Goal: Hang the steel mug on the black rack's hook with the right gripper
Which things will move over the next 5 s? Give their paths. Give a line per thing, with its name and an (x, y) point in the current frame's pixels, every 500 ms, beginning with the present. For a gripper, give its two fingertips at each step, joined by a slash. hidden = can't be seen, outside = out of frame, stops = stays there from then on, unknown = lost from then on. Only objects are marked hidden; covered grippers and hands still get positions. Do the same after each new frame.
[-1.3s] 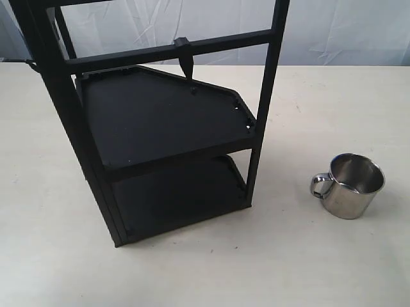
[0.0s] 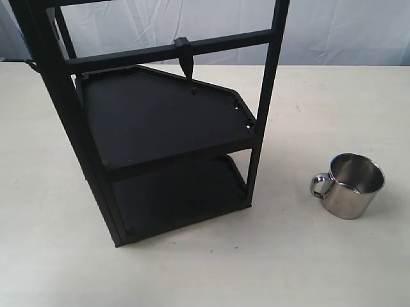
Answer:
steel mug: (350, 186) (350, 186) (350, 186) (347, 181) (335, 153) (277, 97) (229, 120) (222, 127) (222, 131) (219, 133) (213, 135)
robot's right gripper: outside outside (381, 149)/outside (360, 161)/(380, 167) (377, 166)/(379, 167) (299, 115)/(300, 116) (259, 129)/(260, 131) (253, 140)/(254, 142) (255, 144)/(256, 145) (253, 142)/(254, 143) (239, 135)/(269, 158)

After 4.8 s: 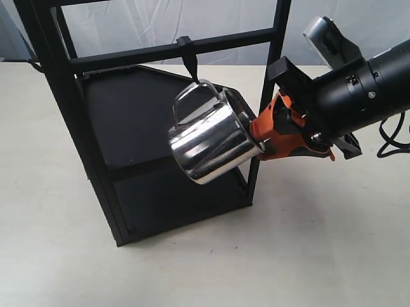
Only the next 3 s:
steel mug: (215, 135) (212, 135) (209, 135) stops
robot's right gripper: (245, 138)/(262, 151) (250, 134)/(282, 153) (340, 101)/(371, 108) (399, 73)/(399, 73) outside outside outside

